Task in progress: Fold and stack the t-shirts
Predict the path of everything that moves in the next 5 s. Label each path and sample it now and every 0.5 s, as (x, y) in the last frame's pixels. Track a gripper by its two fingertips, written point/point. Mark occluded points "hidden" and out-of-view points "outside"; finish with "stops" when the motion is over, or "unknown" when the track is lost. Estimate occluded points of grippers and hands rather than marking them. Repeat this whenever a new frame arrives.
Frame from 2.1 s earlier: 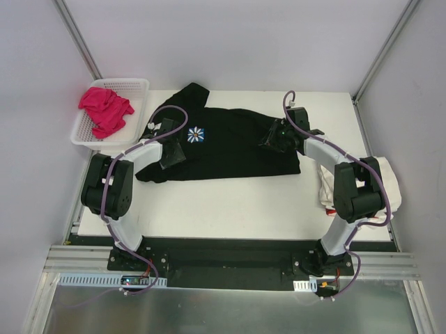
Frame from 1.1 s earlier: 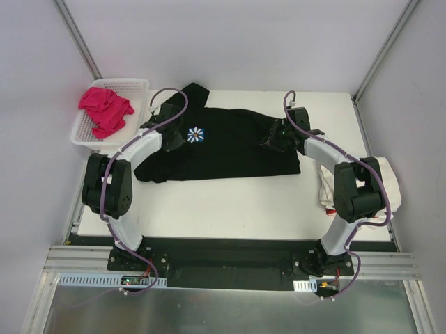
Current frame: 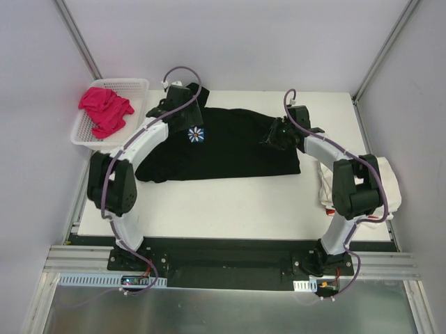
black t-shirt with daisy print: (213, 142) (213, 142) (213, 142) (214, 144) (217, 149) stops
robot's left gripper: (179, 125)/(199, 121) (190, 142)/(208, 138) (194, 164)/(212, 161) (191, 154)/(210, 151) (159, 134)/(181, 130) (167, 140)/(188, 136) (205, 152)/(223, 149) (232, 166)/(248, 165) (236, 169)/(253, 169) (235, 176)/(251, 175) (235, 175)/(251, 175)
robot's right gripper: (261, 142)/(264, 143) (274, 129)/(278, 132) (248, 143)/(251, 144) (246, 145)/(248, 147) (255, 176)/(258, 178) (281, 133)/(285, 136) (300, 139)/(304, 143) (300, 139)/(305, 143) (297, 142)/(302, 147) (298, 140)/(298, 140) (303, 135)/(303, 135)

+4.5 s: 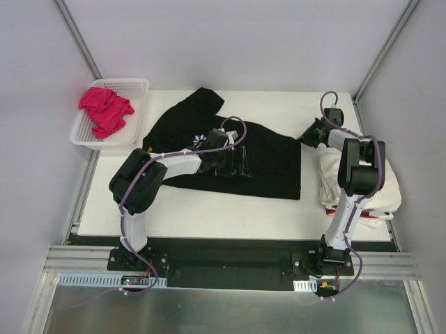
robot's right gripper: (299, 139)/(299, 139) (303, 134)/(303, 134) (305, 124)/(307, 126) (299, 129)/(301, 131) (295, 135)/(295, 135) (288, 136)/(288, 136) (274, 144)/(275, 145) (292, 137)/(296, 141) (296, 138)/(301, 142) (303, 142)/(308, 146) (301, 139)/(306, 144)

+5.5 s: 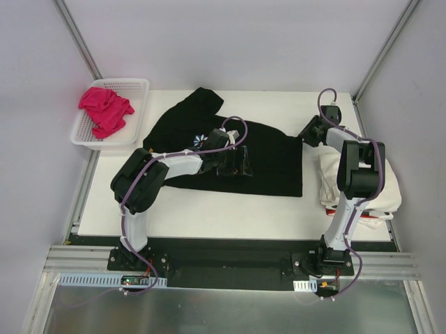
robot's right gripper: (299, 136)/(304, 140) (295, 137)/(295, 137) (280, 130)/(280, 130) (265, 155)/(266, 156) (267, 158)/(270, 160) (281, 145)/(285, 147) (280, 154)/(284, 158) (273, 156)/(278, 160) (273, 158)/(278, 161) (274, 161)/(275, 162) (281, 155)/(281, 155)

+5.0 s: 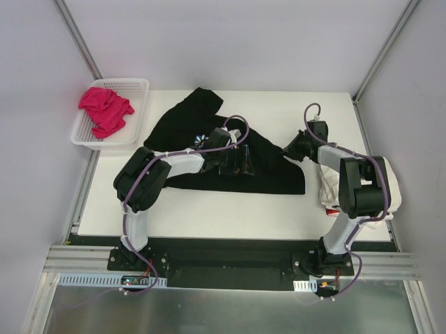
robot's left gripper: (238, 174)/(254, 173) (238, 174)/(254, 173) (238, 174)/(254, 173) (237, 175)/(253, 174) (190, 98)/(208, 94) (189, 107)/(204, 104) (182, 99)/(196, 95) (182, 100)/(196, 96) (185, 101)/(192, 99) (187, 110)/(188, 110) (185, 124)/(185, 124)
robot's right gripper: (282, 152)/(282, 152) (289, 118)/(289, 118) (301, 118)/(301, 118) (302, 120)/(302, 120) (303, 119)/(303, 119) (300, 125)/(300, 125) (298, 129)/(298, 129) (299, 128)/(299, 128) (300, 126)/(300, 126) stops

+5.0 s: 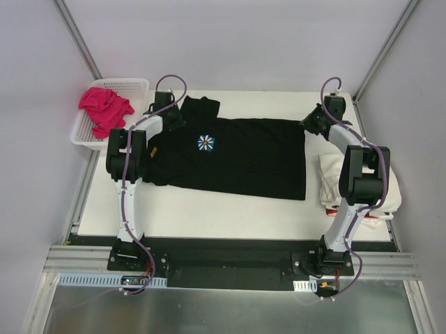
robot's left gripper: (185, 125)/(185, 124) (187, 122)/(188, 121) (175, 96)/(189, 92) (176, 101)/(187, 95) (183, 102)/(191, 95) (187, 101)/(191, 97) (189, 99)/(189, 99) (189, 98)/(189, 98) (187, 91)/(187, 91) (176, 74)/(176, 73) (176, 81)/(176, 81)
robot's right gripper: (301, 124)/(301, 124) (301, 125)/(301, 125) (299, 126)/(299, 126) (299, 129)/(299, 129) (300, 128)/(300, 128) (300, 128)/(300, 128) (300, 128)/(300, 128) (298, 130)/(298, 130) (298, 131)/(298, 131) (303, 131)/(303, 131) (307, 133)/(307, 133)

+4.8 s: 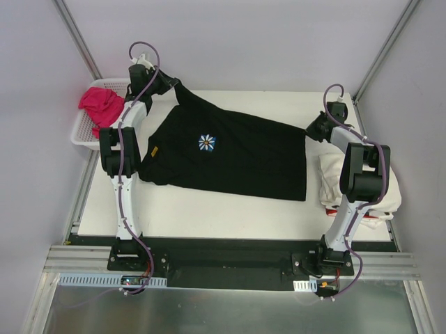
black t-shirt with daisy print: (223, 149) (225, 147) (235, 141) (235, 139) (234, 137) (234, 138) (234, 141) (235, 142) (234, 145) (235, 148) (235, 149)
robot's left gripper: (176, 80)/(176, 80) (176, 83)/(176, 83) (177, 86)/(177, 86) (169, 82)/(169, 81) (168, 84)/(169, 84) (169, 90)/(169, 90) (168, 93)/(169, 93) (168, 97)/(168, 97) (168, 102)/(168, 102) (170, 108)/(170, 108) (173, 117)/(174, 117)
robot's right gripper: (306, 132)/(306, 132) (310, 124)/(310, 124) (316, 105)/(316, 105) (315, 103)/(315, 103) (315, 100)/(315, 100) (313, 105)/(313, 105) (314, 112)/(314, 112) (317, 113)/(317, 113) (315, 118)/(315, 118) stops

